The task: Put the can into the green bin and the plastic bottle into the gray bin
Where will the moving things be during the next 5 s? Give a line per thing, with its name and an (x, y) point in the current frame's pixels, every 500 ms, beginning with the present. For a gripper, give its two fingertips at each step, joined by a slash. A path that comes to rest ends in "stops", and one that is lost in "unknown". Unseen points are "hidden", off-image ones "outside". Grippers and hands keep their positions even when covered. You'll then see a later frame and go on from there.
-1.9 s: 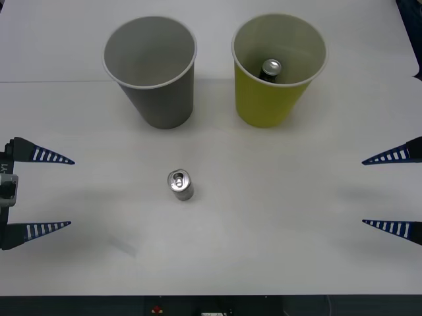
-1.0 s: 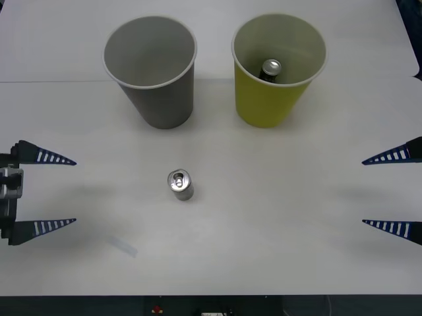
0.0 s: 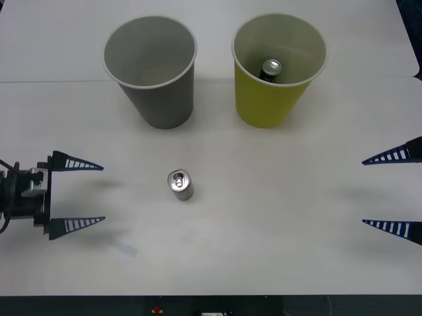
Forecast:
black and silver can: (181, 185) (181, 185) (181, 185) (181, 185) (181, 185) (181, 185) (181, 185) (171, 186) (172, 183) (181, 177) (201, 159)
robot's left gripper: (102, 217)/(101, 172) (122, 214)/(118, 172) (144, 207)/(140, 167) (170, 207)/(165, 168) (189, 206)/(182, 167) (193, 201)/(186, 171) (190, 187)/(189, 184) (181, 188)/(181, 185) (172, 196)/(171, 193) (189, 183)/(188, 180) (212, 161)/(211, 158)

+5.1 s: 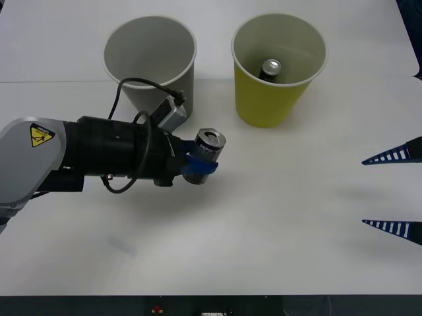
black and silver can: (204, 156) (218, 127) (218, 82) (237, 47) (274, 31) (281, 28) hidden hidden hidden hidden hidden
robot's left gripper: (214, 158)/(213, 155) (228, 130)/(227, 128) (223, 87)/(222, 85) (244, 53)/(242, 50) (281, 31)/(279, 29) (283, 29)/(281, 27) (293, 41)/(274, 17) (282, 43)/(259, 6) (223, 74)/(213, 29) (174, 111)/(173, 62) (132, 146)/(139, 96)

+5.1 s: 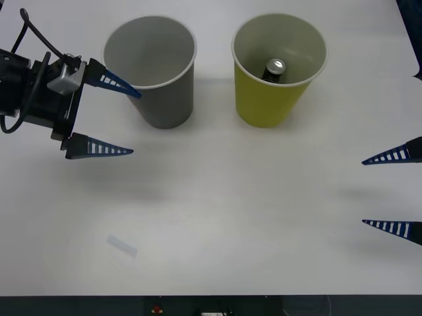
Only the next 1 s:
robot's left gripper: (128, 150)/(135, 100) (100, 183)/(107, 133) (84, 199)/(88, 148)

